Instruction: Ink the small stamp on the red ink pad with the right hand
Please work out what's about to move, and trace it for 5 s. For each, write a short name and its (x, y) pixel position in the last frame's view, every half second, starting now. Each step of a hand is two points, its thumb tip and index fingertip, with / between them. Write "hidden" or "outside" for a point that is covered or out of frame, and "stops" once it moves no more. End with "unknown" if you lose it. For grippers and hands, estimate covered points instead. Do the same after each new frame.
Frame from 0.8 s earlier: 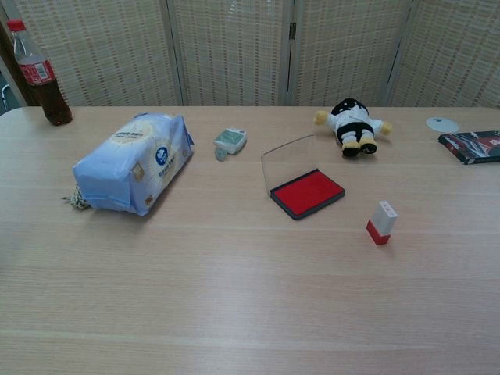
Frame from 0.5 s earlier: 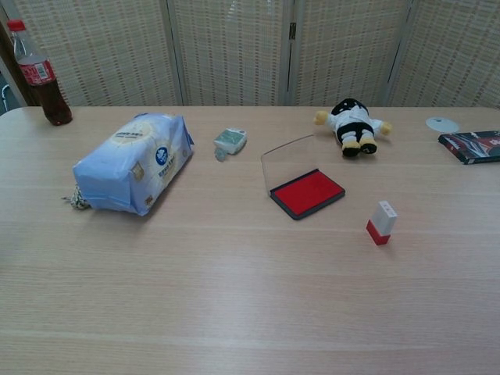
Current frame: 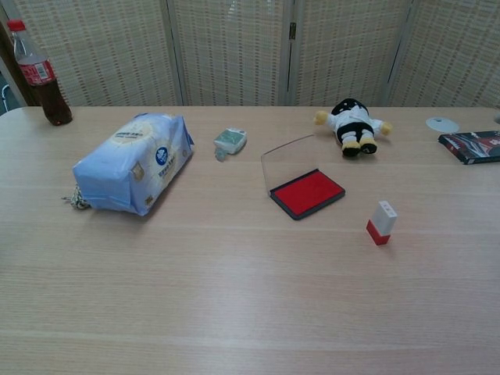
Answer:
small white and red stamp: (381, 223) (381, 223) (381, 223) (381, 223) (381, 223) (381, 223) (382, 224) (380, 221) (366, 205) (341, 186) (322, 184)
right robot hand: outside (439, 211)/(395, 167) (424, 211)/(384, 170) (415, 219)/(377, 180) (412, 228)/(379, 192) (403, 230)/(376, 199) (396, 228)/(375, 203) (389, 223)/(374, 202) (374, 207)/(363, 186) (348, 188)/(338, 167) (328, 186)/(318, 166)

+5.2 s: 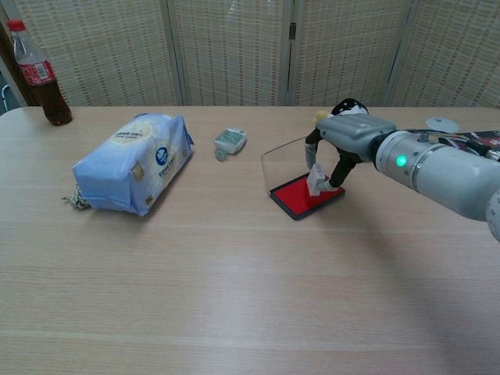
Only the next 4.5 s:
small white and red stamp: (315, 184) (307, 184) (308, 186) (322, 188) (360, 196) (368, 226) (363, 232) (358, 233) stops
right robot hand: (320, 186)/(311, 166) (312, 185)/(303, 166) (312, 188)/(304, 170) (327, 191)/(318, 171) (370, 201)/(356, 177) (377, 229)/(363, 207) (373, 234)/(359, 213) (371, 237)/(340, 200) (379, 234)/(332, 172) (475, 212)/(430, 121)

